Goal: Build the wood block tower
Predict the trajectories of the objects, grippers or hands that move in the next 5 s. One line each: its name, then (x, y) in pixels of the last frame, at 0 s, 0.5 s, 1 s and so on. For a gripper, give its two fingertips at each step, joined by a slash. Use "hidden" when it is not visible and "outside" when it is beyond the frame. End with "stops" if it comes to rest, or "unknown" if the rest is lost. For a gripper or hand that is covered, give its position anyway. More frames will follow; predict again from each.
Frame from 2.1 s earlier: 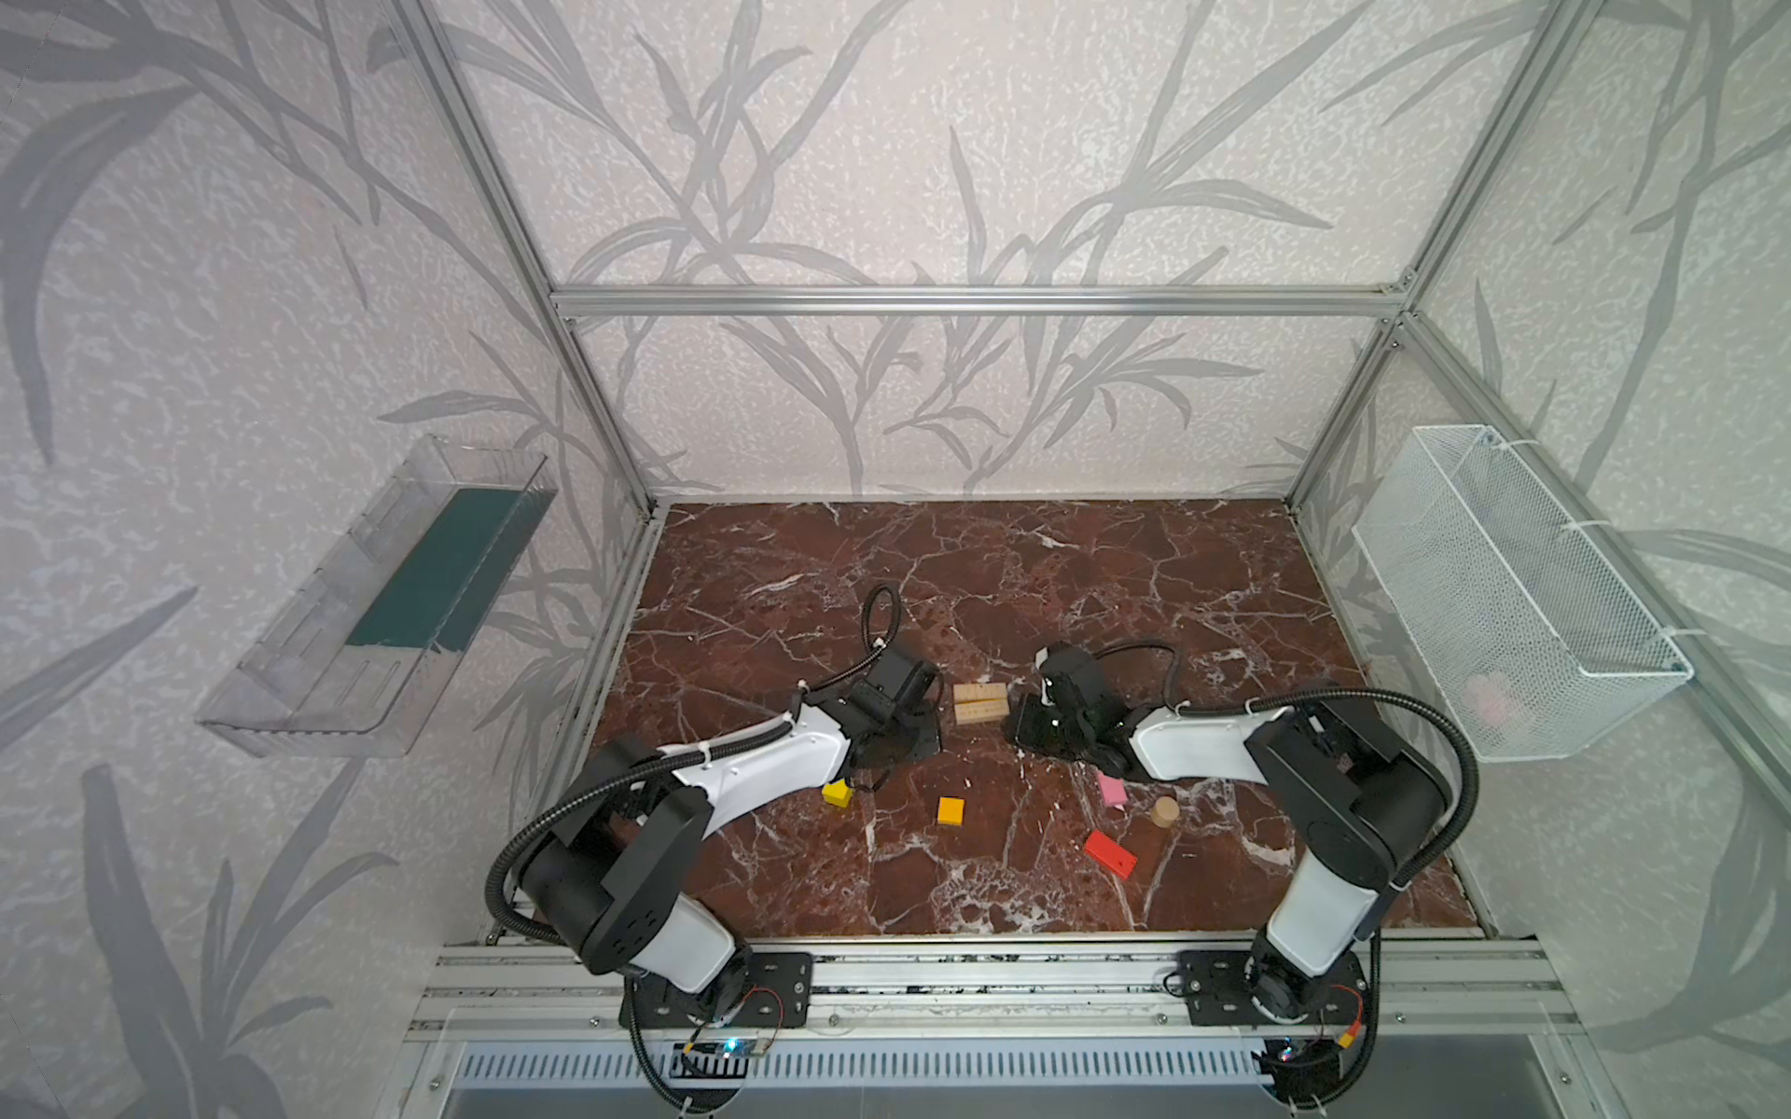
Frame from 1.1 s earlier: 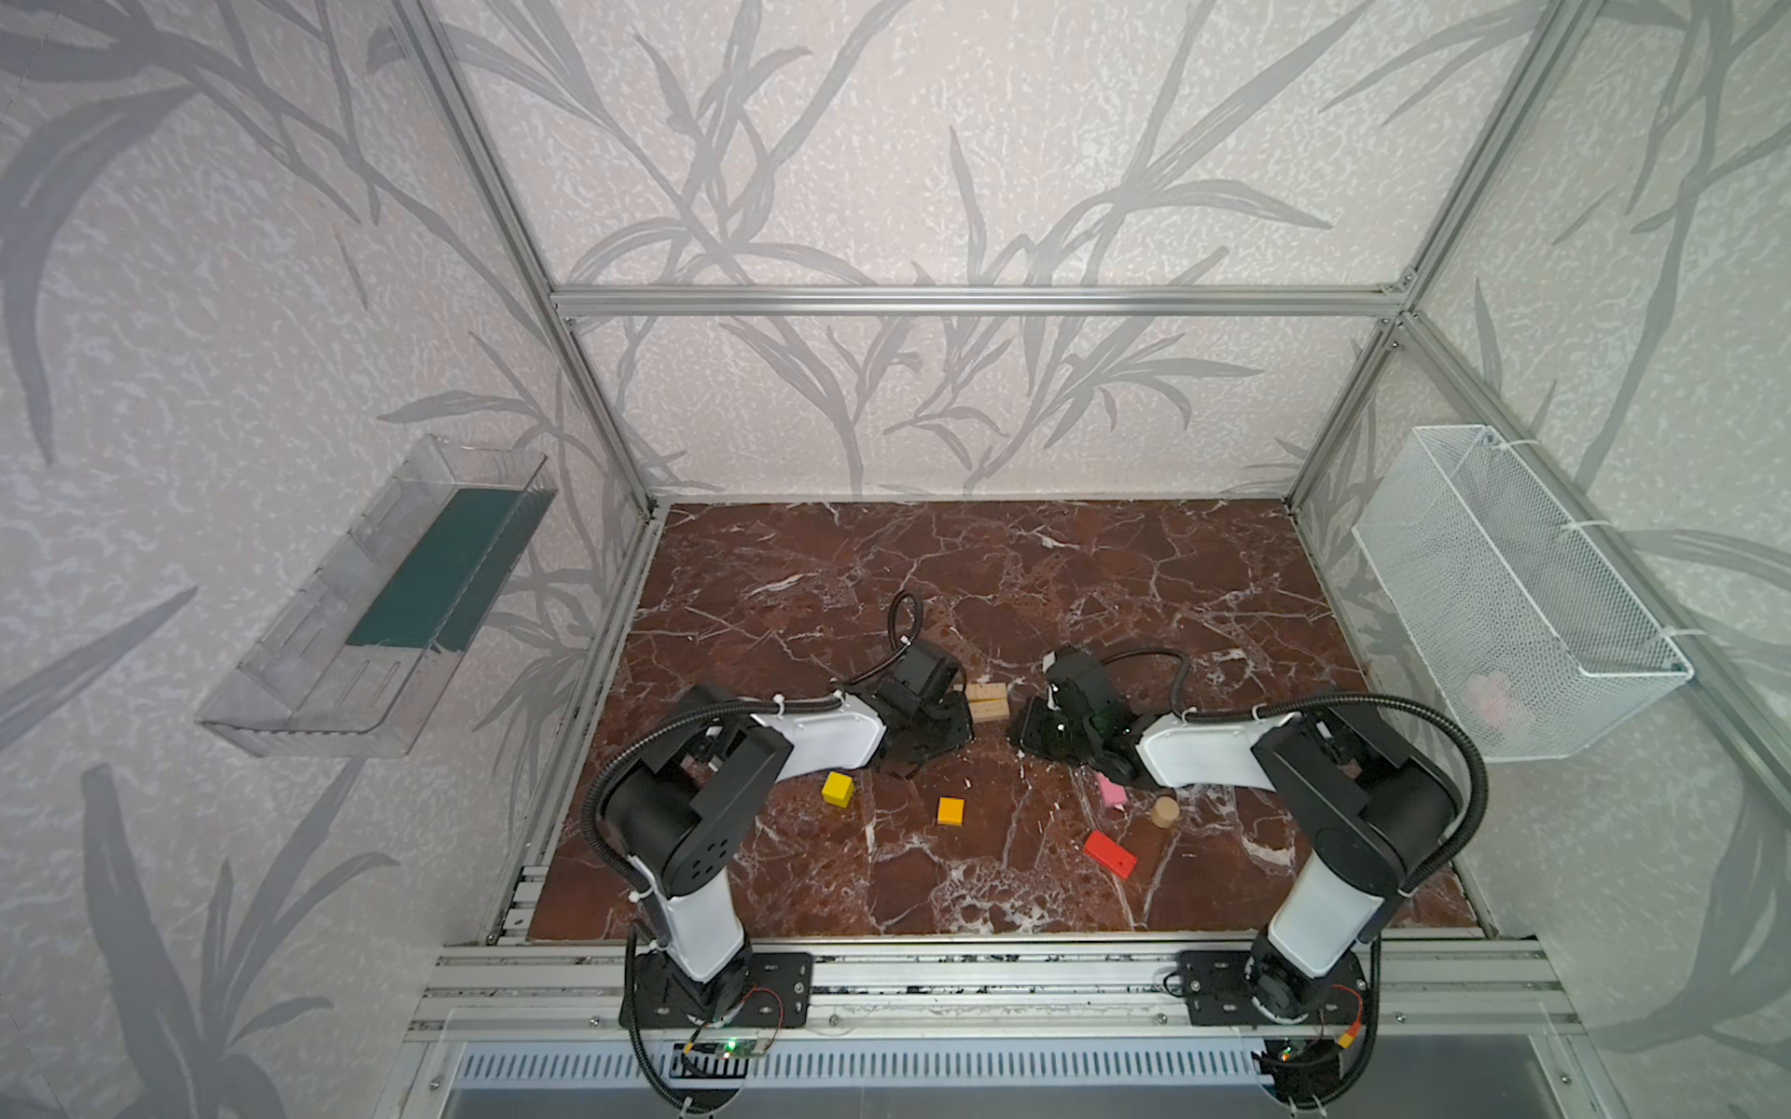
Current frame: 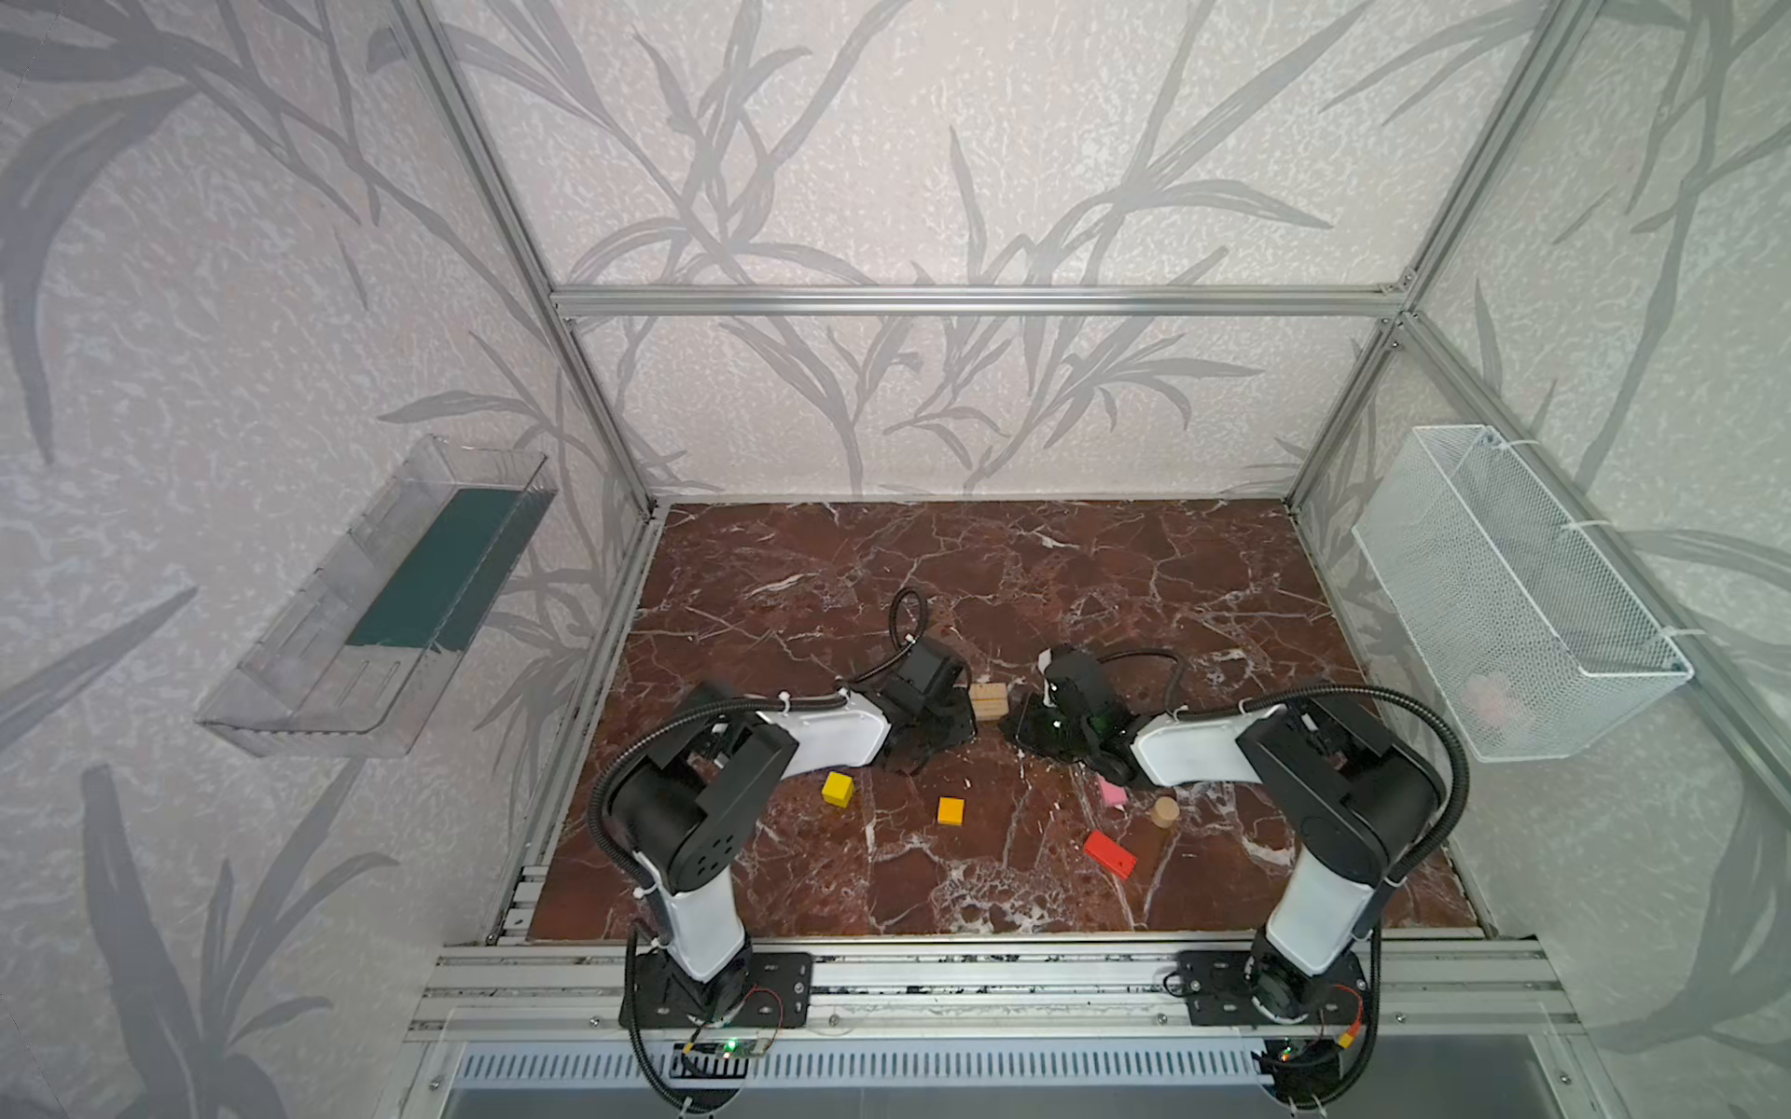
robot's left gripper: (961, 725)/(961, 725) (961, 725)/(962, 724) (940, 732)/(941, 732) (917, 700)/(918, 700) (898, 696)/(899, 697) (878, 702)/(897, 704) (874, 706)/(893, 707) (874, 706)/(893, 708) (873, 706)/(893, 708) (873, 706)/(892, 708) (859, 690)/(879, 692)
robot's right gripper: (1000, 725)/(1001, 725) (1001, 726)/(1002, 726) (1024, 750)/(1025, 751) (1060, 719)/(1066, 719) (1102, 812)/(1130, 802) (1086, 857)/(1136, 828) (1087, 873)/(1136, 843) (1088, 876)/(1126, 853) (1088, 873)/(1116, 858) (1092, 870)/(1111, 861) (1053, 810)/(1074, 803)

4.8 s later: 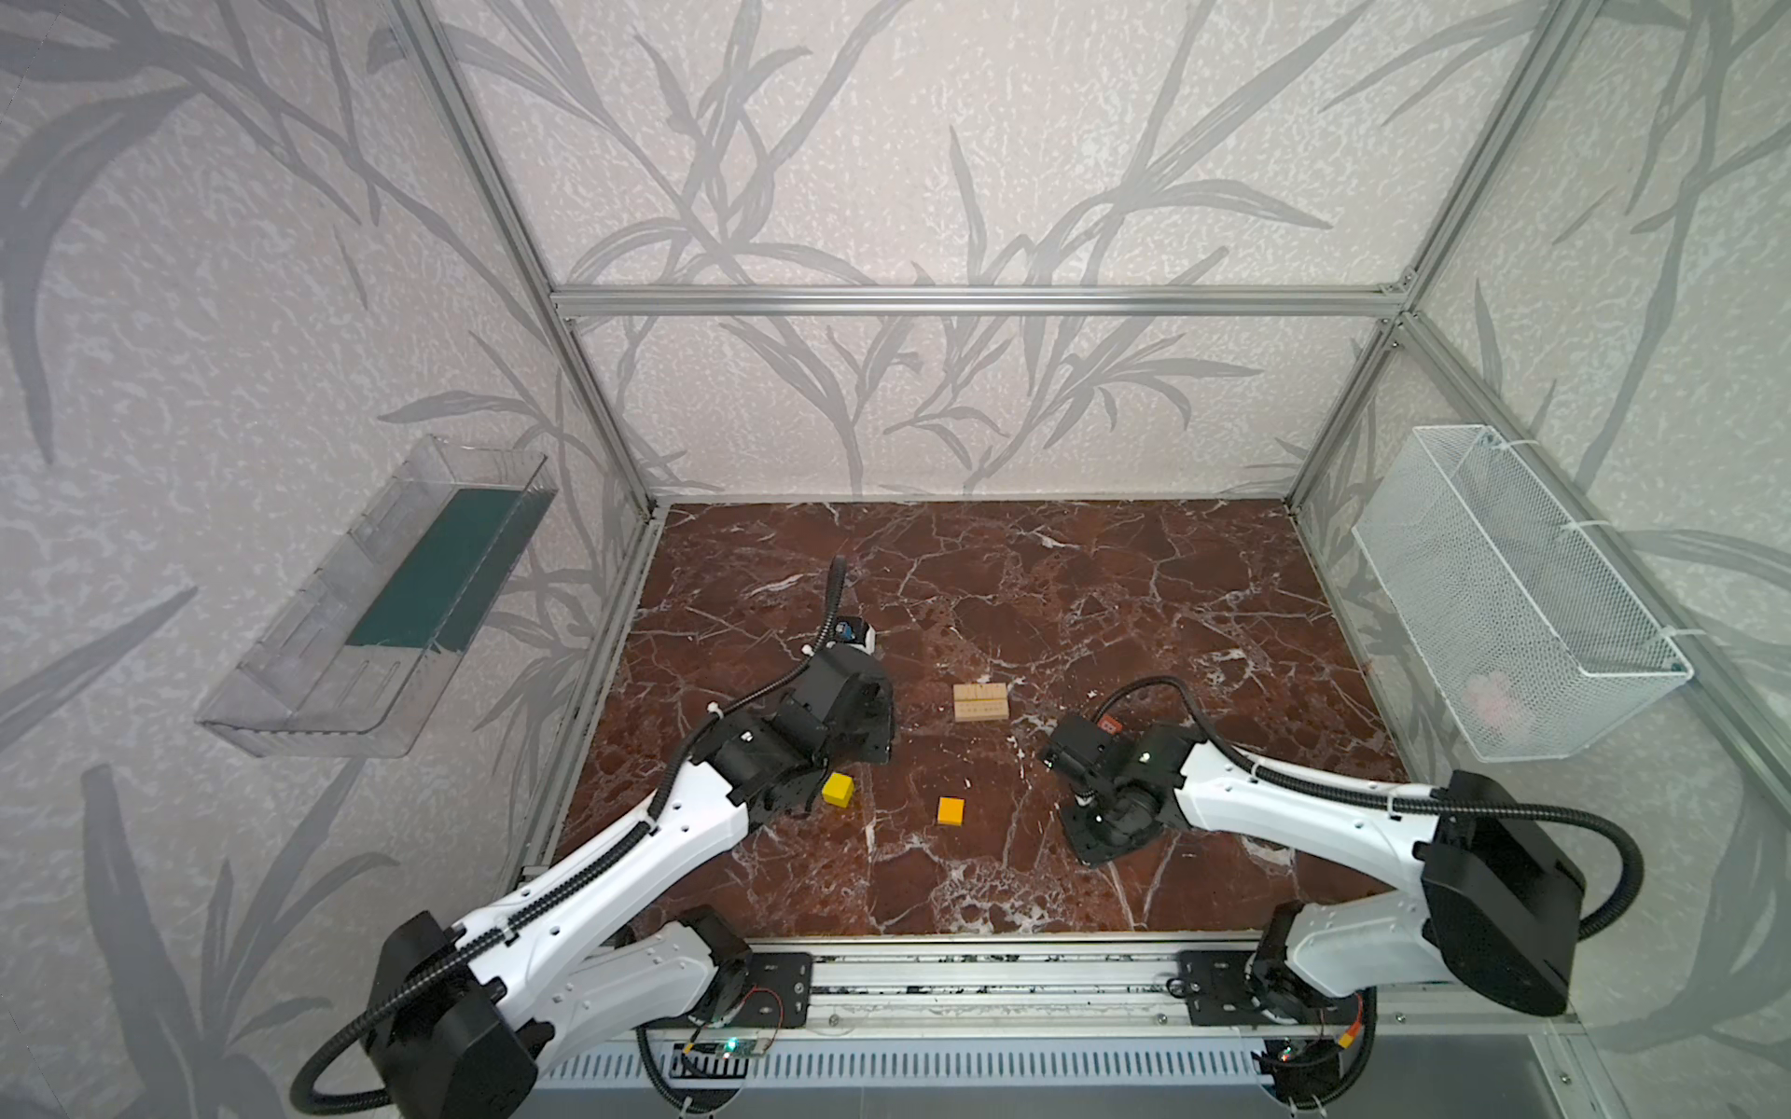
red rectangular block: hidden hidden (990, 708) (983, 690) (979, 689) (980, 692) (982, 694) (992, 706) (1015, 737) (1039, 799) (1045, 810)
robot's left gripper: (865, 707)/(884, 709) (839, 665)/(860, 668) (815, 661)/(834, 661) (811, 663)/(830, 662) (810, 668)/(829, 668) (810, 669)/(829, 669) (810, 670)/(829, 670) (810, 670)/(828, 670) (815, 673)/(833, 673) (807, 702)/(834, 701) (813, 746)/(849, 747)
robot's right gripper: (1078, 850)/(1098, 842) (1011, 764)/(1032, 759) (975, 704)/(995, 702) (973, 697)/(993, 695) (968, 693)/(989, 691) (970, 694)/(990, 693) (974, 696)/(994, 695) (975, 695)/(995, 694) (1002, 727)/(1022, 724) (1034, 813)/(1055, 806) (1034, 829)/(1059, 821)

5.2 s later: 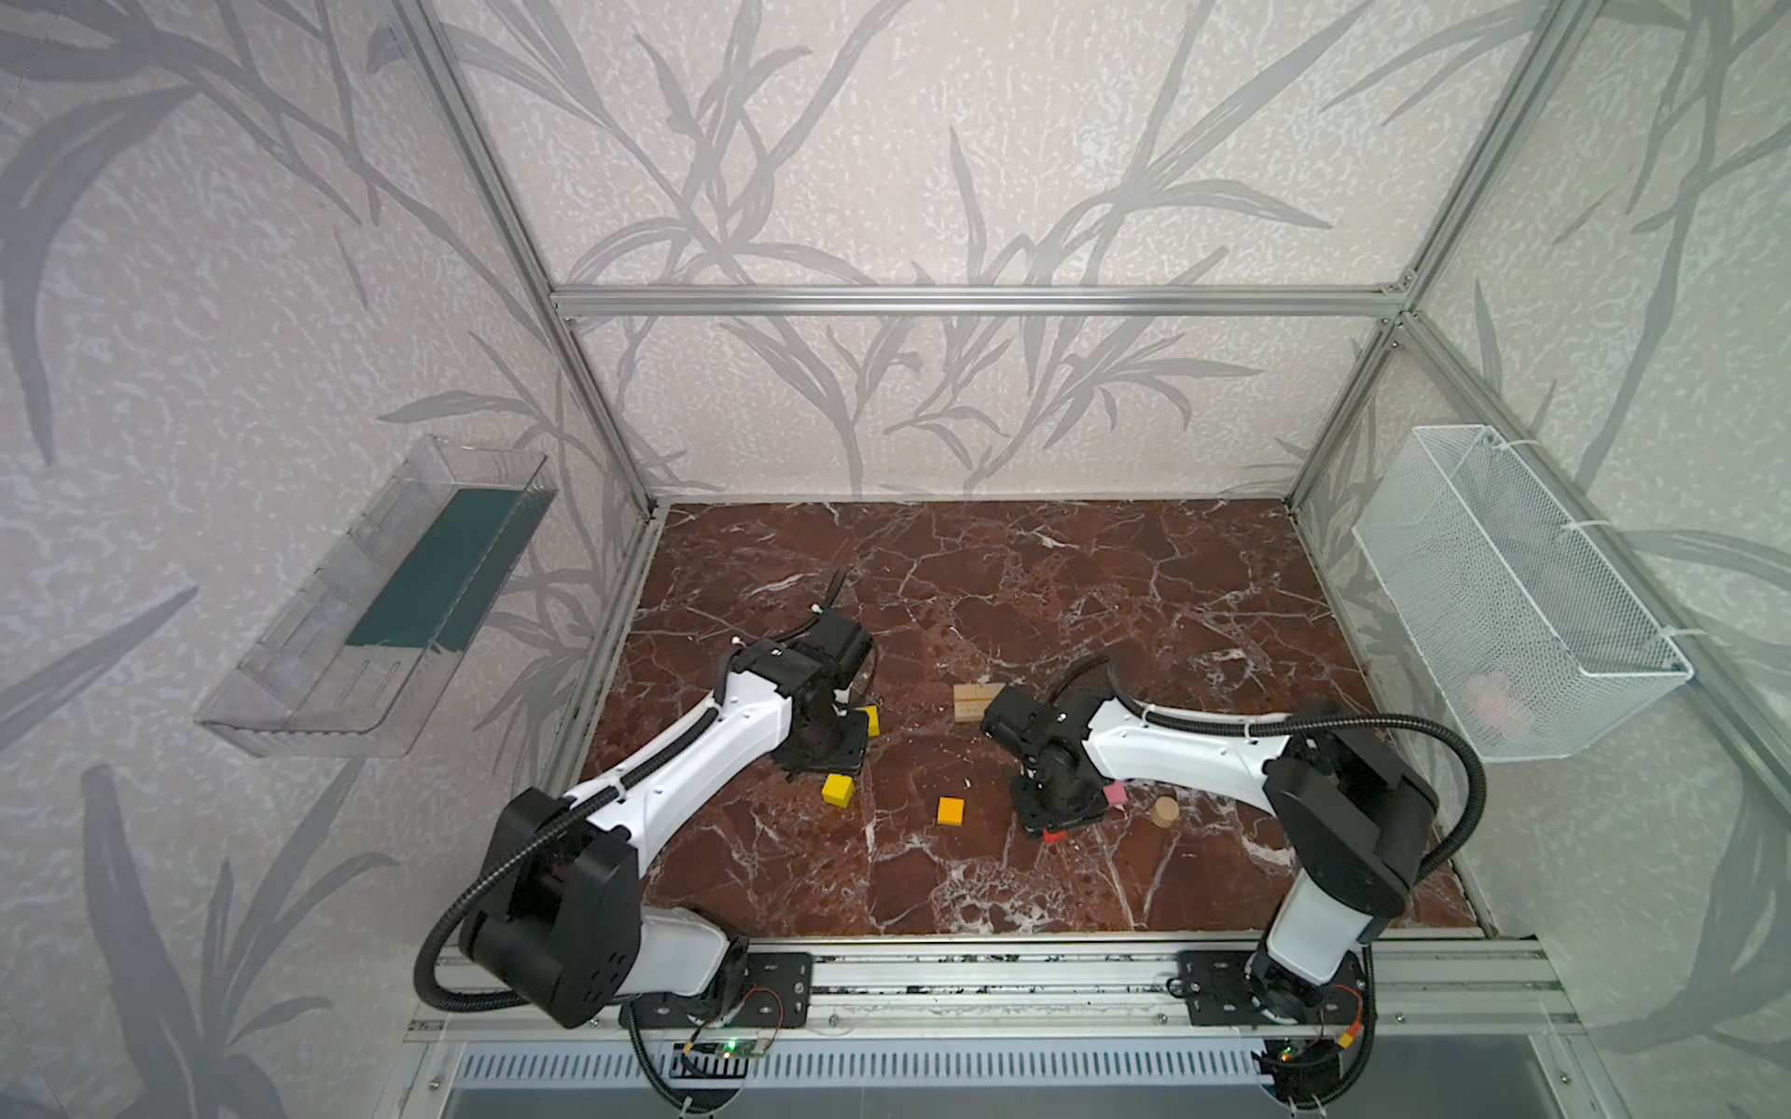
yellow cube: (837, 789) (837, 789) (837, 789) (844, 776) (856, 755) (868, 733) (915, 709) (960, 694) stops
robot's left gripper: (820, 763)/(856, 765) (821, 778)/(864, 784) (823, 790)/(858, 795) (829, 795)/(853, 799) (834, 792)/(851, 794) (859, 742)/(875, 744) (919, 700)/(935, 701) (957, 701)/(973, 702) stops
robot's right gripper: (1029, 832)/(1067, 822) (1026, 825)/(1081, 813) (1034, 817)/(1090, 806) (1037, 815)/(1093, 805) (1041, 815)/(1098, 805) (1056, 796)/(1113, 793) (1092, 784)/(1147, 788) stops

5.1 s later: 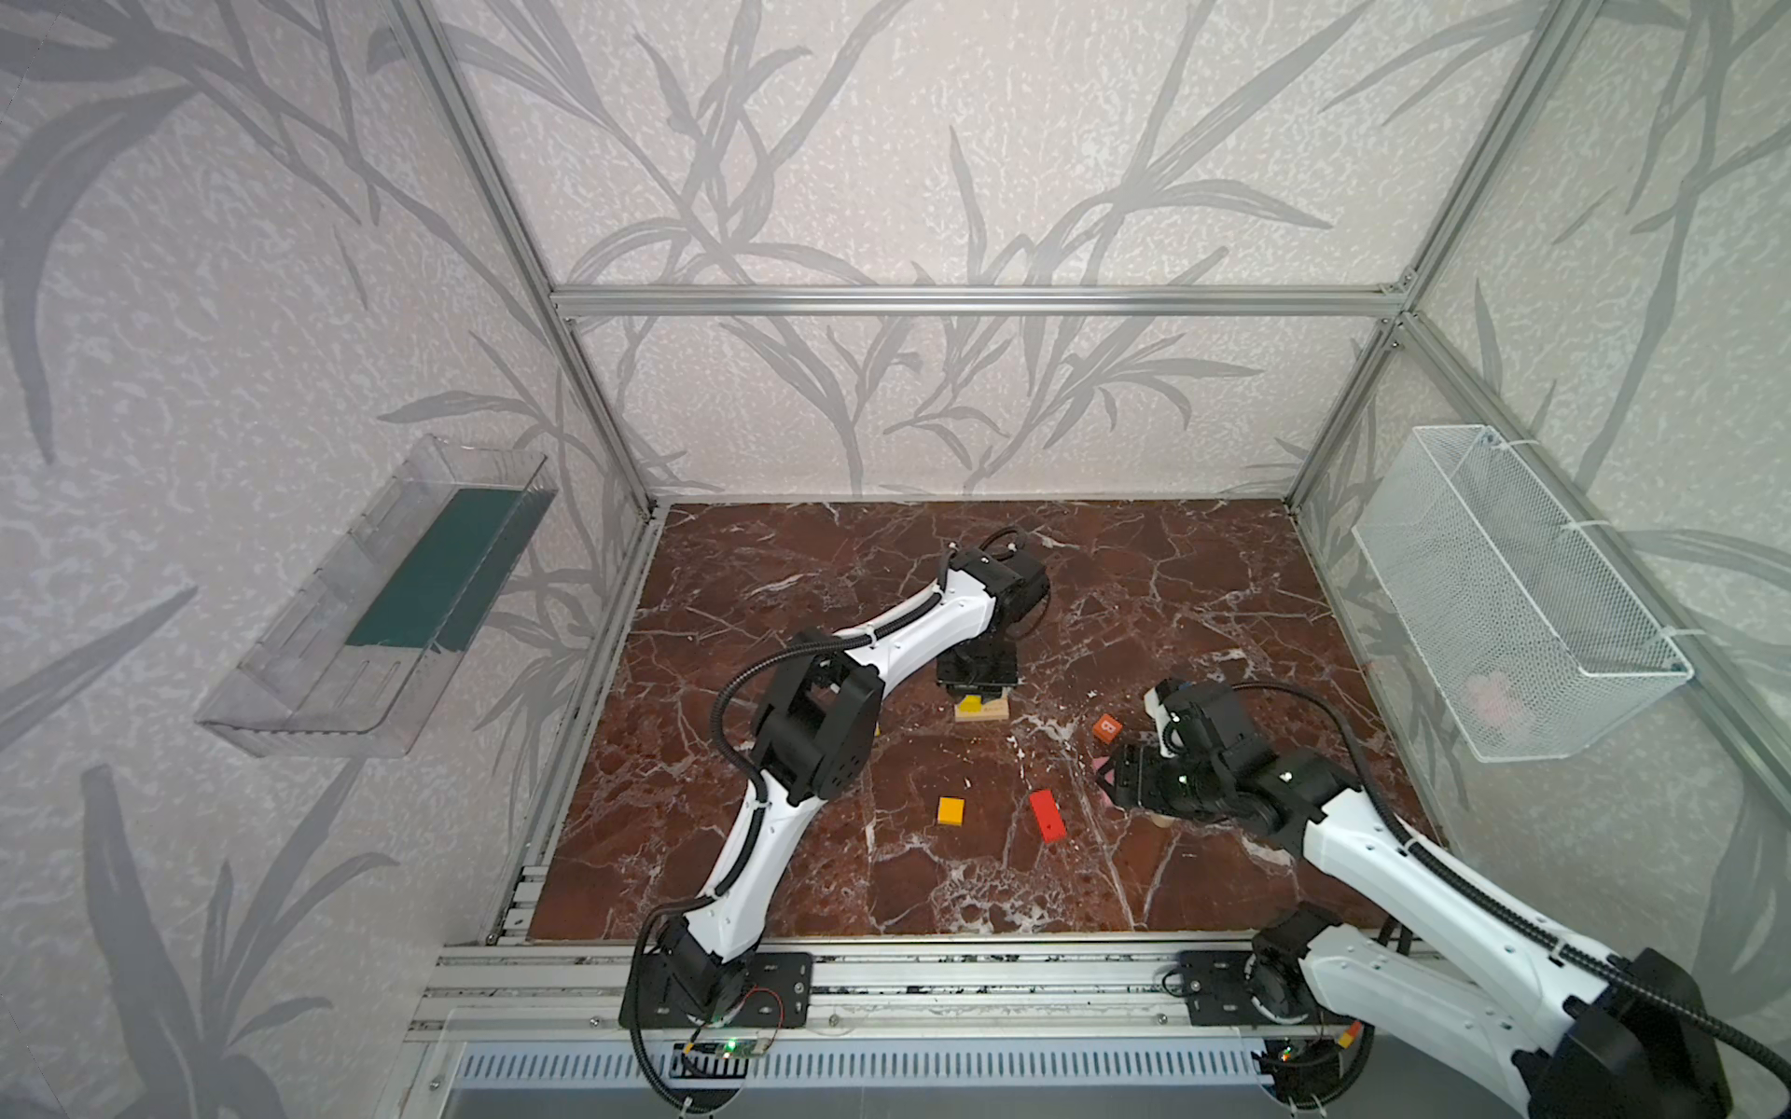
robot's left gripper: (966, 701)/(981, 701) (965, 701)/(980, 701) (965, 701)/(980, 701) (968, 696)/(983, 697) (964, 697)/(985, 698) (959, 697)/(990, 698) (961, 653)/(994, 654) (951, 636)/(985, 636) (958, 619)/(991, 617) stops

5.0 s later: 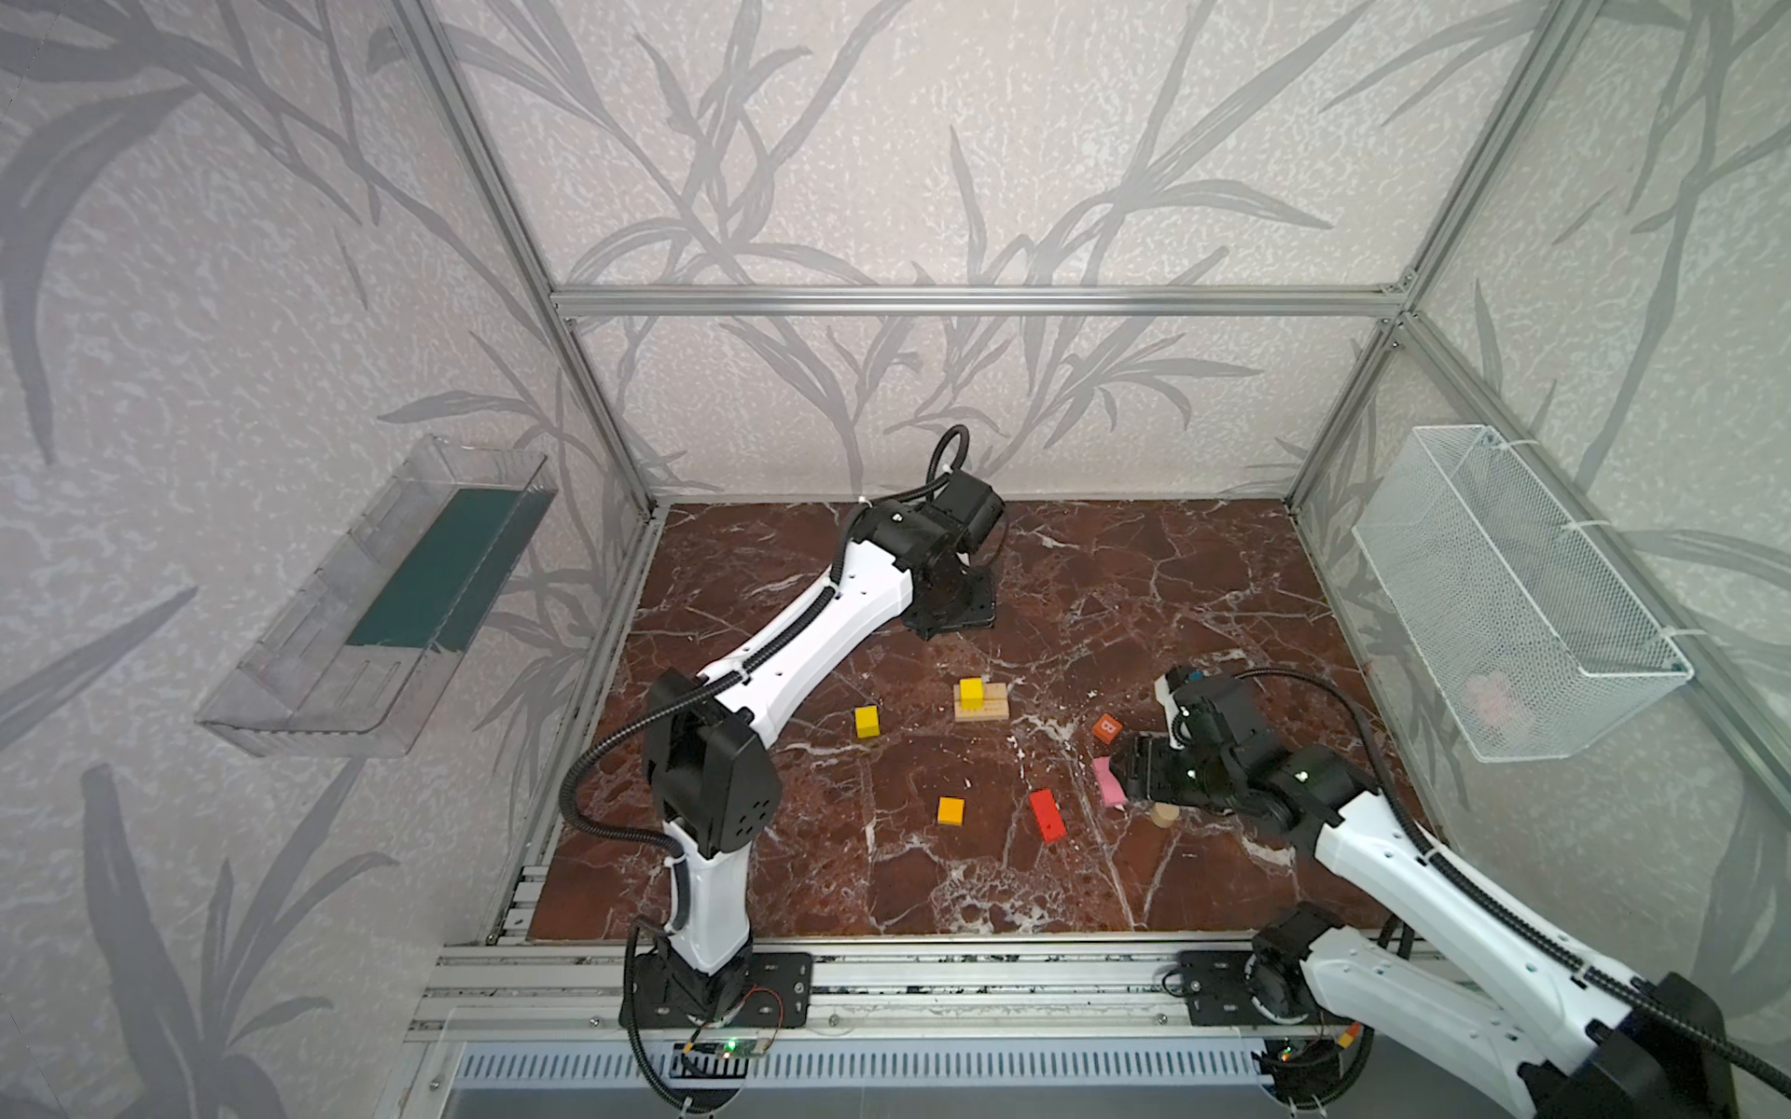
robot's left gripper: (948, 622)/(983, 618) (908, 656)/(944, 654) (804, 681)/(844, 674) (764, 699)/(804, 691) (754, 702)/(794, 693) stops
robot's right gripper: (1111, 766)/(1157, 772) (1049, 746)/(1094, 740) (930, 748)/(973, 725) (875, 761)/(923, 734) (844, 739)/(896, 713) (845, 727)/(891, 707) (852, 715)/(891, 702) (853, 717)/(885, 707) (857, 724)/(879, 717) (858, 723)/(878, 716) (892, 677)/(914, 671)

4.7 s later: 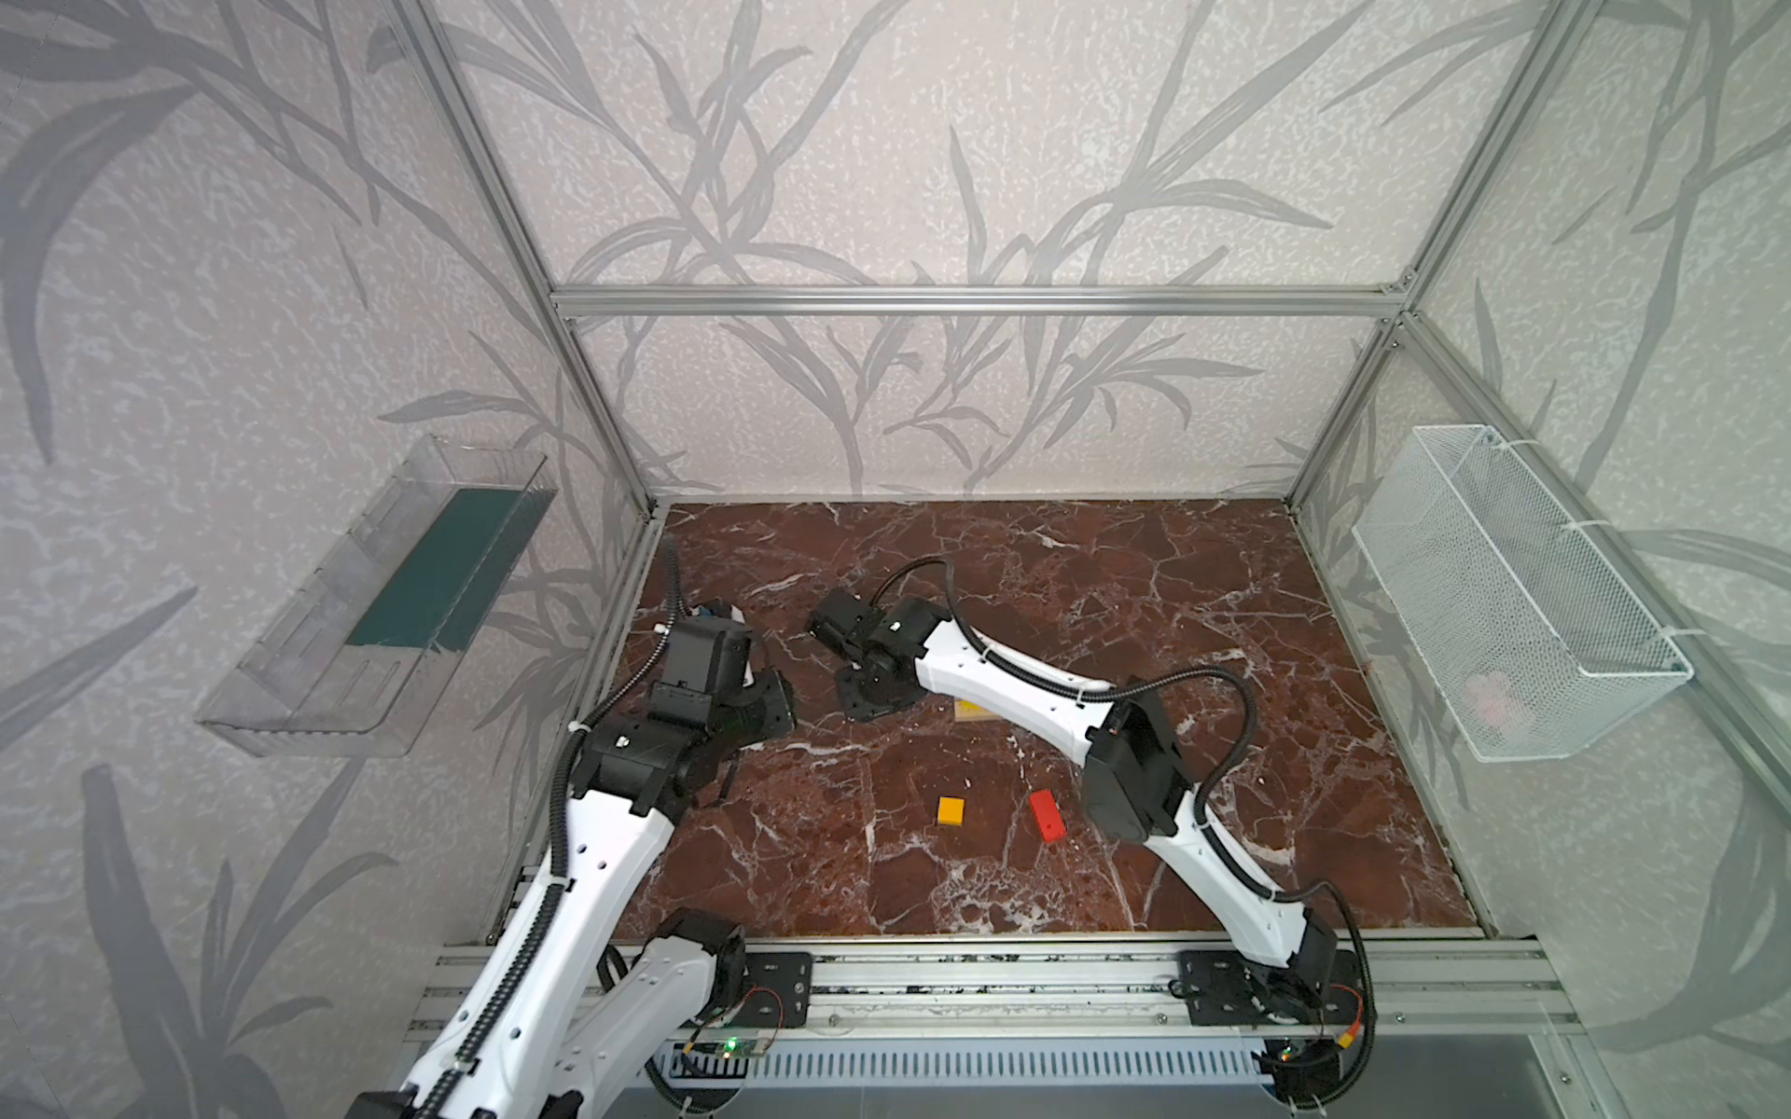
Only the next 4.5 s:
robot's left gripper: (757, 700)/(789, 689) (777, 689)/(804, 680) (834, 686)/(860, 679) (866, 669)/(892, 663) stops
robot's right gripper: (860, 707)/(880, 701) (944, 674)/(965, 669) (999, 676)/(1020, 676) (993, 682)/(1013, 684) stops

